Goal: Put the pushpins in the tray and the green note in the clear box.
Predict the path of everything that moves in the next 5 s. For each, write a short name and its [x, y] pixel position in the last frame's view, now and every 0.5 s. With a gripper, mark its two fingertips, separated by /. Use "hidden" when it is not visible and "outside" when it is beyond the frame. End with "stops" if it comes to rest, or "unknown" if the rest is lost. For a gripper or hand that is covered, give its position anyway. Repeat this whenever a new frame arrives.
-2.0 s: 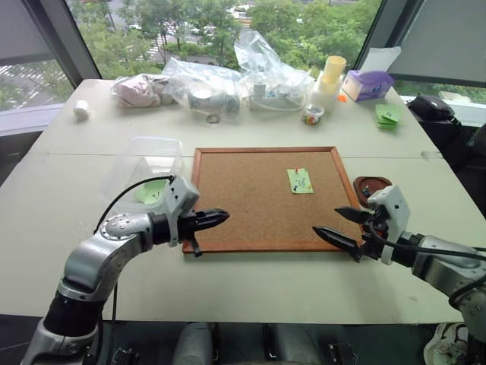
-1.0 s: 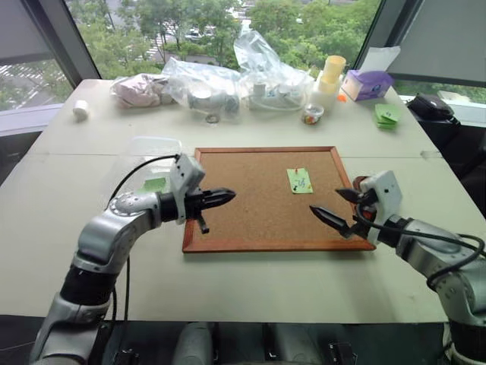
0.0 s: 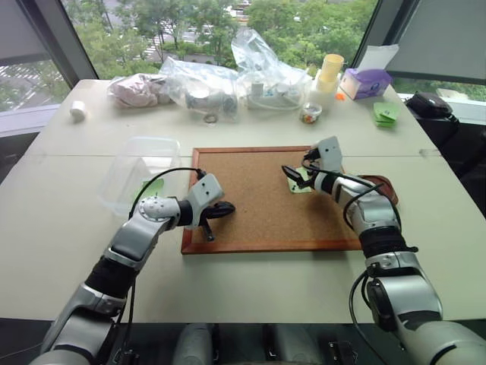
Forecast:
red pushpin: [296, 171] [295, 170] [297, 159] [346, 156] [365, 179] [365, 186] [365, 186] hidden [365, 186] stops
yellow pushpin: [310, 187] hidden [310, 187] [310, 187] [310, 187] [310, 187] [310, 187] [310, 187] [310, 187] [326, 185] [346, 182]
right gripper: [282, 167]/[308, 155] [290, 166]/[296, 164] [295, 157]/[298, 156] [343, 153]/[347, 153] [362, 178]/[366, 176] [358, 184]/[366, 180] [344, 181]/[362, 174] [310, 181]/[336, 174] [305, 183]/[321, 179] [322, 182]/[329, 180] [343, 182]/[348, 179]

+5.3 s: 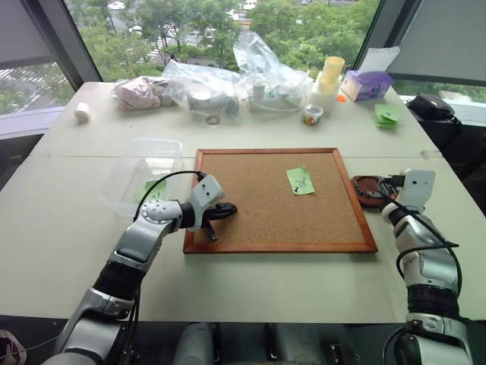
green note: [301, 181] [301, 181] [301, 181] [301, 181] [300, 181] [306, 175] [314, 168] [315, 167] [308, 171] stops
black pushpin: [295, 188] [295, 188] [295, 188] [295, 188] [295, 188] [301, 179] [307, 169] [306, 170] [298, 175] [295, 179] [293, 181]
left gripper: [237, 210]/[235, 207] [237, 210]/[235, 207] [238, 210]/[235, 207] [238, 210]/[235, 207] [237, 210]/[235, 207] [237, 211]/[235, 208] [253, 186]/[243, 181] [282, 152]/[263, 154] [299, 153]/[285, 168] [311, 162]/[302, 169] [309, 166]/[305, 168]
right gripper: [355, 181]/[359, 179] [354, 181]/[362, 173] [325, 184]/[342, 173] [282, 191]/[306, 181] [290, 189]/[299, 185] [298, 179]/[302, 178] [305, 169]/[308, 167] [304, 169]/[306, 168] [297, 175]/[299, 173] [294, 179]/[296, 177] [292, 181]/[294, 179]

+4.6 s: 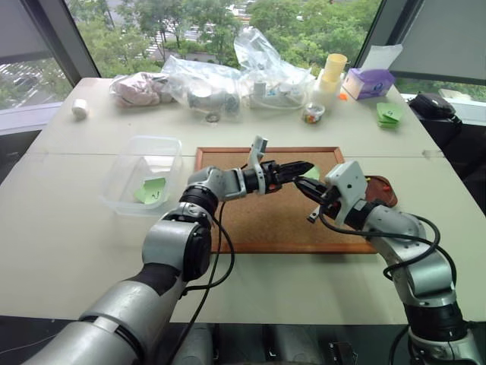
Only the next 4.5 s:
green note: [308, 174] [308, 173] [300, 171] [292, 170] [286, 167] [283, 167] [243, 131] [157, 154] [151, 185] [154, 183]
black pushpin: [295, 179] [293, 182] [325, 181] [358, 181] [357, 181] [358, 182] hidden [358, 182] [359, 182] [362, 183]
left gripper: [314, 165]/[305, 170] [308, 167]/[305, 167] [301, 162]/[298, 163] [293, 157]/[291, 159] [287, 155]/[284, 157] [283, 155]/[280, 157] [241, 118]/[239, 120] [156, 141]/[153, 143] [154, 156]/[144, 153] [168, 135]/[141, 124]
right gripper: [293, 179]/[295, 177] [292, 182]/[294, 179] [323, 182]/[327, 179] [355, 182]/[359, 179] [354, 181]/[362, 178] [353, 181]/[366, 176] [315, 154]/[338, 146] [234, 203]/[250, 173] [228, 209]/[243, 179] [249, 192]/[269, 167]

